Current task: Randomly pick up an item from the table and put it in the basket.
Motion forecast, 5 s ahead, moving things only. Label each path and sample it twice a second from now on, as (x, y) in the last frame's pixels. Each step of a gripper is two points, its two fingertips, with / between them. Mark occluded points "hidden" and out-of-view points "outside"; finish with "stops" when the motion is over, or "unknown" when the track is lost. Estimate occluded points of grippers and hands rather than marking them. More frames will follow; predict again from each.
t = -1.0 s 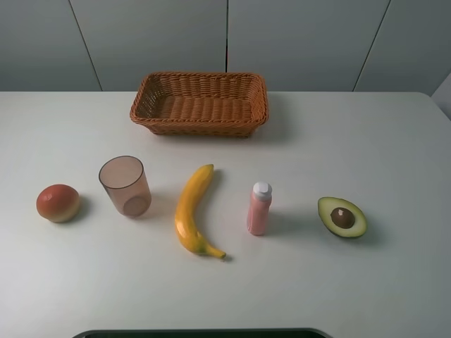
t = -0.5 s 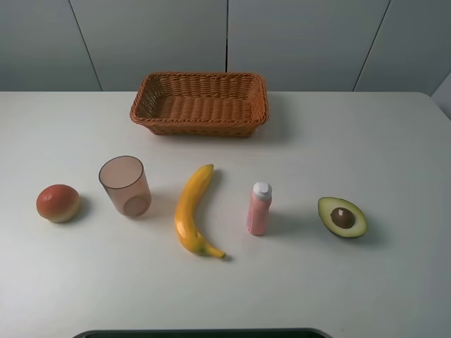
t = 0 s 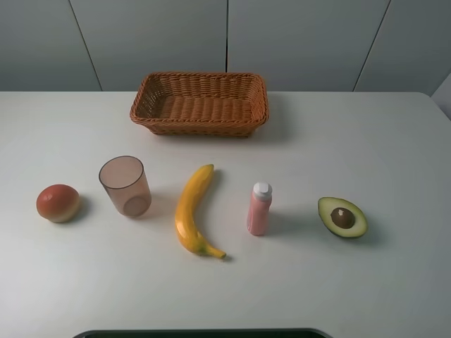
avocado half: (342, 218) (342, 218) (342, 218) (342, 218) (342, 218) (342, 218) (342, 218) (342, 218) (340, 219) (338, 126) (321, 63)
black robot gripper: outside outside outside outside outside outside (327, 215)/(348, 197) (319, 237)/(349, 213) (322, 236)/(344, 217) (319, 143)/(339, 128) (300, 79)/(319, 67)

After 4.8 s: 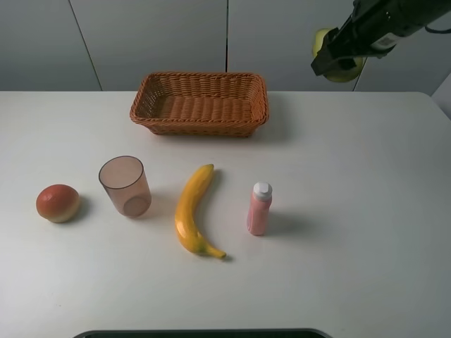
avocado half: (338, 55) (303, 72) (268, 89) (233, 106) stops
black robot gripper: (316, 73)/(335, 61) (282, 85)/(301, 74) (249, 97)/(267, 88) (216, 109)/(233, 102) (231, 56)/(249, 51) outside outside outside outside outside outside

